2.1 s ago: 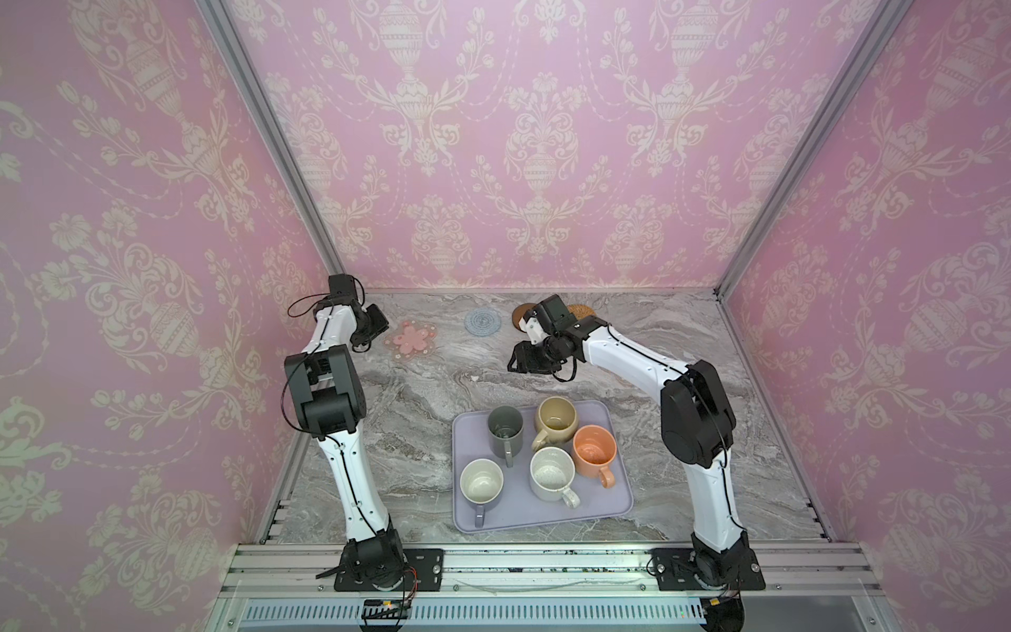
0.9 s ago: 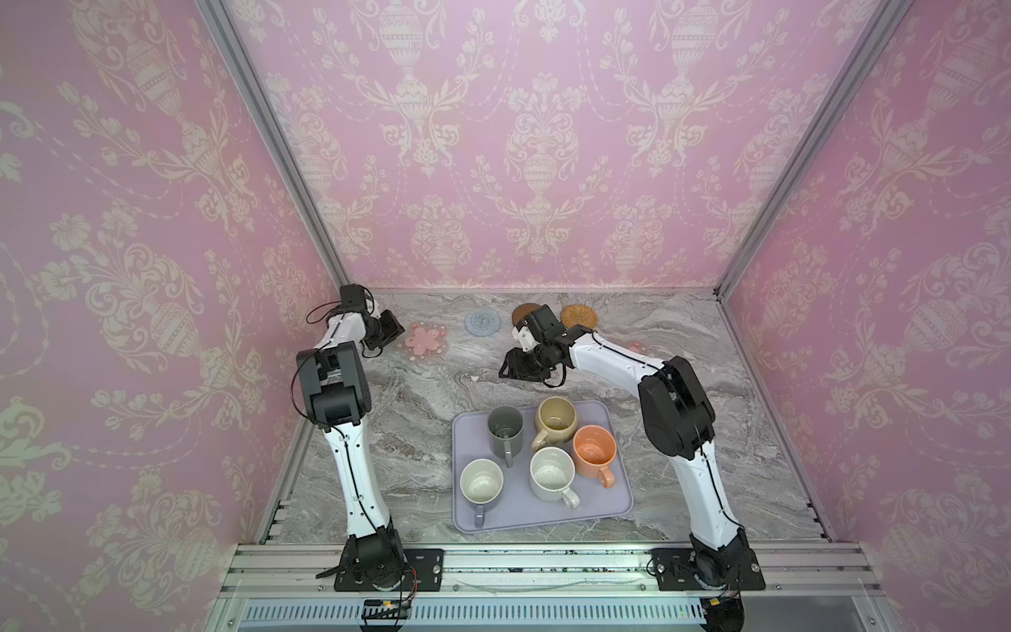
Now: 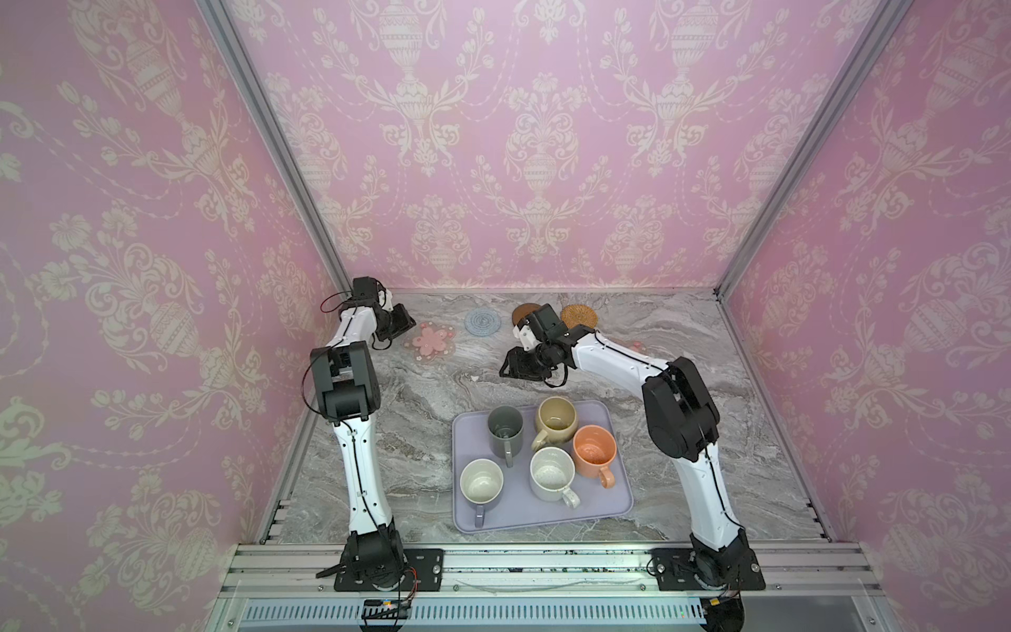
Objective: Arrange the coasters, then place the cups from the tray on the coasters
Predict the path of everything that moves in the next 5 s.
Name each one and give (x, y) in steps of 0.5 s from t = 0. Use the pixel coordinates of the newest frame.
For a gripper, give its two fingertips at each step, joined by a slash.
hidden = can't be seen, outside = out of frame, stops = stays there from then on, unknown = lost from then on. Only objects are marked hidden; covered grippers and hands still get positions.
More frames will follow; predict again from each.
pink flower-shaped coaster: (433, 340) (437, 343) (442, 344) (445, 346) (452, 348) (453, 349) (457, 353) (463, 359) (469, 366) (474, 372) (475, 373)
robot's left gripper: (406, 329)/(415, 323) (416, 335)/(425, 330) (419, 340)/(428, 334) (420, 342)/(429, 337) (428, 361)/(437, 355) (418, 340)/(428, 334) (441, 337)/(449, 331) (445, 351)/(454, 345) (455, 355)/(463, 349) (447, 366)/(456, 360) (440, 394)/(450, 386)
robot's right gripper: (500, 373)/(516, 375) (500, 372)/(515, 374) (491, 361)/(507, 363) (480, 359)/(494, 364) (475, 353)/(488, 358) (475, 355)/(488, 361) (475, 355)/(488, 361) (475, 362)/(488, 368) (483, 372)/(495, 378) (497, 375)/(511, 380) (499, 364)/(513, 368)

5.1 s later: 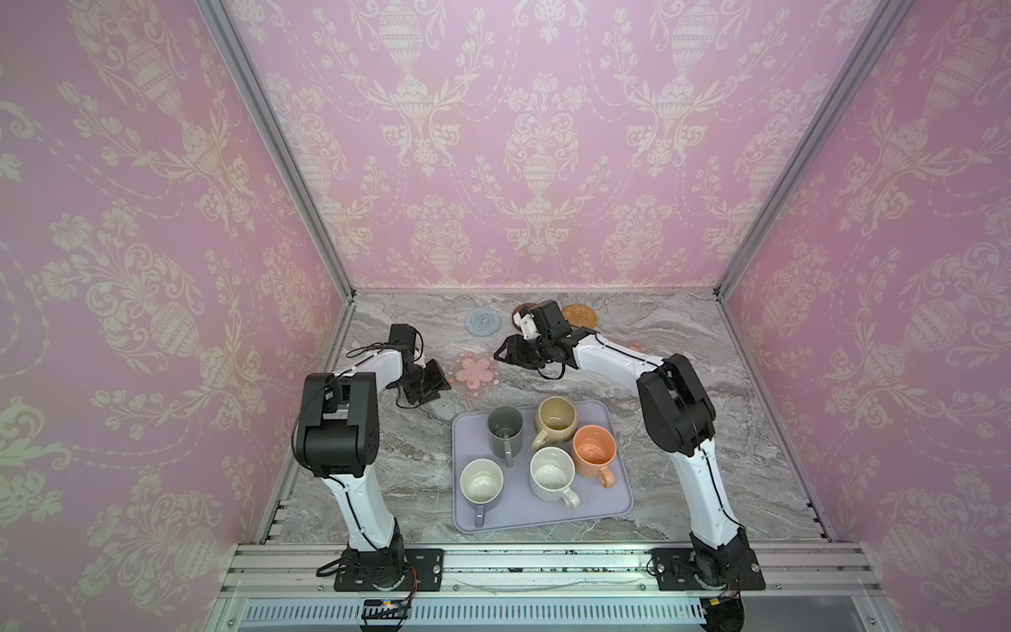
pink flower-shaped coaster: (475, 373) (477, 371) (481, 366) (491, 365) (505, 365) stops
robot's left gripper: (440, 396)/(450, 388) (446, 391)/(455, 383) (457, 381)/(466, 372) (470, 376)/(479, 369) (488, 377)/(497, 370) (489, 377)/(498, 370) (489, 375)/(498, 368) (490, 374)/(499, 367) (490, 372)/(500, 365) (489, 376)/(501, 370) (482, 350)/(496, 345)
robot's right gripper: (495, 356)/(509, 360) (494, 366)/(508, 370) (493, 367)/(507, 371) (502, 374)/(515, 379) (519, 370)/(532, 376) (520, 368)/(533, 375) (521, 367)/(534, 374) (521, 360)/(533, 367) (522, 362)/(534, 369) (528, 360)/(540, 368) (553, 342)/(566, 348)

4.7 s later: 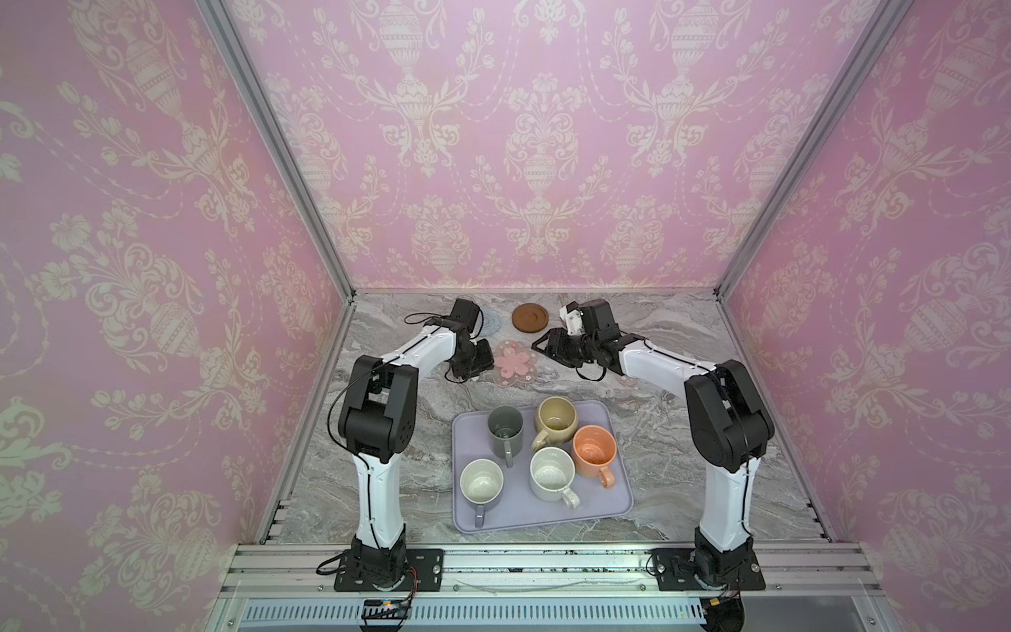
robot's left gripper: (479, 373)/(493, 367) (494, 340)/(508, 335) (496, 352)/(510, 347) (487, 371)/(500, 366) (477, 378)/(490, 373) (482, 362)/(495, 357) (536, 346)/(549, 342) (581, 352)/(593, 349) (586, 363)/(598, 359) stops
robot's right gripper: (533, 345)/(546, 352) (570, 351)/(584, 358) (542, 362)/(555, 369) (531, 357)/(544, 363) (521, 365)/(534, 371) (532, 360)/(546, 366) (587, 344)/(601, 353) (642, 342)/(656, 353) (647, 344)/(658, 356) (633, 345)/(645, 356) (622, 354)/(634, 365)

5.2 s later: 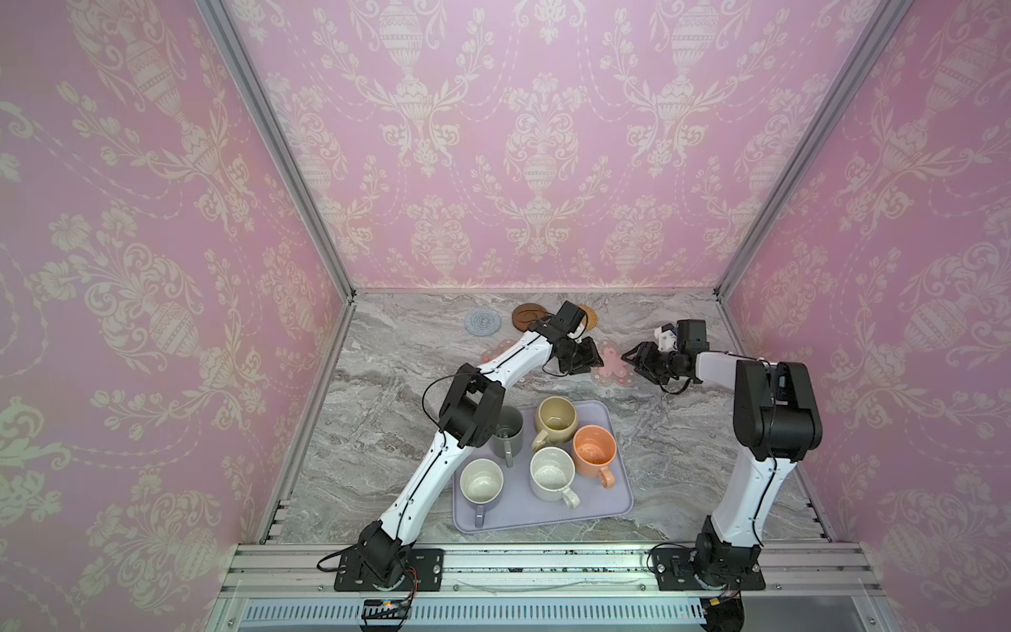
pink flower-shaped coaster: (611, 365) (593, 366) (575, 365) stops
robot's left gripper: (590, 370)/(603, 364) (579, 380)/(592, 374) (558, 375)/(570, 368) (556, 373)/(568, 367) (555, 373)/(567, 367) (554, 371)/(567, 364) (553, 369)/(566, 363) (551, 368)/(564, 361) (543, 366)/(557, 360) (520, 357)/(537, 354) (470, 379)/(491, 378)
robot's right gripper: (621, 358)/(633, 369) (604, 361)/(617, 371) (584, 366)/(597, 376) (582, 363)/(596, 372) (586, 363)/(600, 371) (585, 360)/(599, 369) (584, 357)/(597, 367) (584, 357)/(597, 366) (592, 354)/(607, 364) (615, 356)/(632, 364) (629, 384)/(650, 388)

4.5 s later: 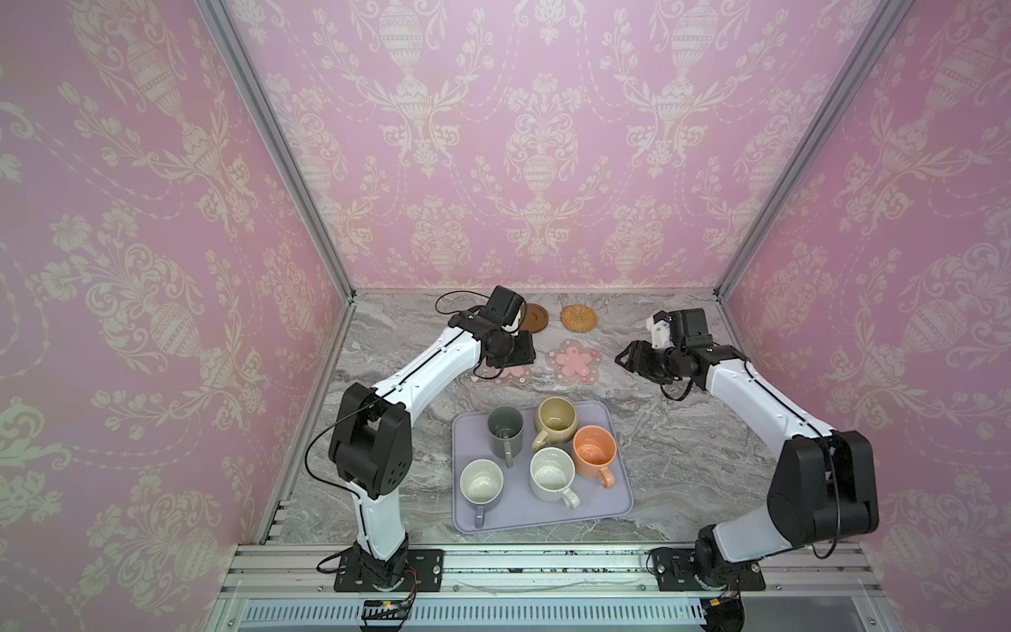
robot's left gripper: (517, 359)/(534, 356) (467, 383)/(487, 381) (427, 441)/(448, 437) (444, 478)/(465, 479) (445, 514)/(466, 518) (469, 528)/(489, 534) (458, 520)/(477, 523) (455, 510)/(474, 514) (470, 506)/(483, 509) stops
robot's right gripper: (616, 360)/(634, 367) (629, 386)/(650, 390) (627, 403)/(649, 406) (620, 396)/(642, 399) (620, 396)/(642, 400) (620, 403)/(642, 407) (611, 401)/(633, 405) (606, 403)/(627, 407) stops

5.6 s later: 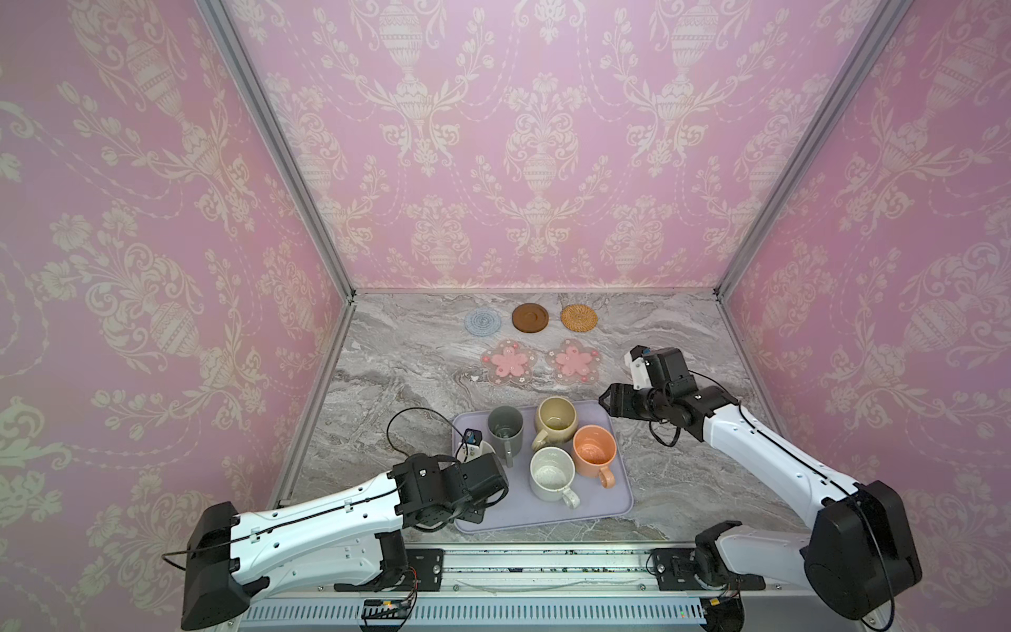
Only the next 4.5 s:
robot's left gripper: (466, 495)/(473, 496) (456, 471)/(462, 471) (453, 429)/(459, 429) (461, 376)/(467, 376) (465, 328)/(470, 328) (473, 316)/(478, 315) (476, 318)/(481, 318) stops
robot's right gripper: (600, 401)/(623, 403) (598, 387)/(622, 387) (598, 374)/(622, 374) (608, 375)/(634, 376) (612, 363)/(638, 364) stops

